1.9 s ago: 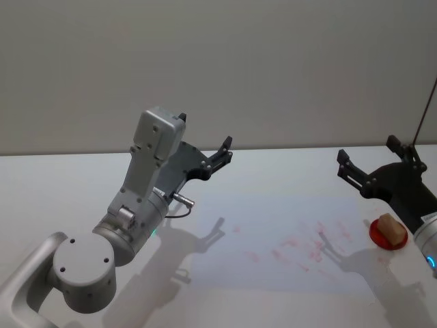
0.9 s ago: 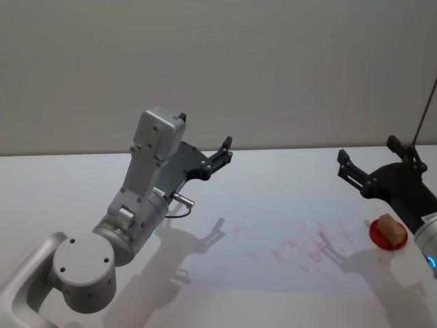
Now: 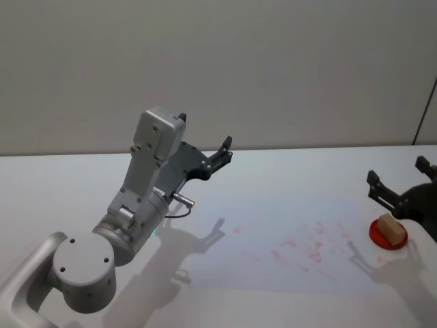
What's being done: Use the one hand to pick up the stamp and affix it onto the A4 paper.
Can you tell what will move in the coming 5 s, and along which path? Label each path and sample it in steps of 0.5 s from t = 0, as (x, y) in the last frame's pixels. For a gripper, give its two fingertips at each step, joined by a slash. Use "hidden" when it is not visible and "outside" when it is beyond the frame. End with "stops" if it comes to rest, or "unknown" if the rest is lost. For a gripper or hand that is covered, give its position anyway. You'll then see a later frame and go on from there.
wooden stamp: (391, 230) (391, 230) (391, 230) (391, 230) (391, 230) (392, 230) (392, 230) (393, 229) (392, 226) (389, 221) (385, 217)
robot's right gripper: (371, 178)/(417, 164) (379, 197)/(423, 181) (377, 211)/(419, 195) (377, 224)/(418, 207) (372, 232)/(411, 215) (371, 234)/(408, 217) (378, 230)/(400, 221) (386, 228)/(394, 224) (386, 231)/(394, 227) (387, 233)/(395, 229) (376, 215)/(385, 211)

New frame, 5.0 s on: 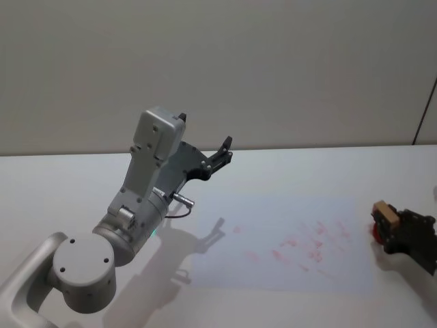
wooden stamp: (385, 217) (350, 209) (333, 231) (327, 252) (330, 263) (333, 267) (335, 265) (332, 254) (334, 235) (355, 225) (377, 215)
robot's right gripper: (376, 215)/(385, 211) (341, 207)/(349, 202) (318, 236)/(326, 230) (320, 254)/(327, 248) (322, 266)/(329, 260) (325, 269)/(332, 263) (327, 268)/(335, 262) (323, 258)/(332, 253) (315, 225)/(323, 220) (336, 210)/(344, 205) (368, 217)/(377, 212)

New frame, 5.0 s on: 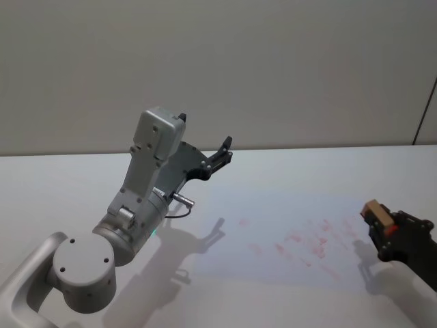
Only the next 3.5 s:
wooden stamp: (377, 215) (394, 224) (406, 231) (403, 233) (400, 230) stops
robot's right gripper: (368, 217)/(377, 212) (392, 227)/(401, 223) (398, 231)/(408, 227) (393, 232)/(403, 228) (391, 228)/(400, 225) (387, 226)/(397, 223) (376, 225)/(404, 216) (370, 222)/(410, 210)

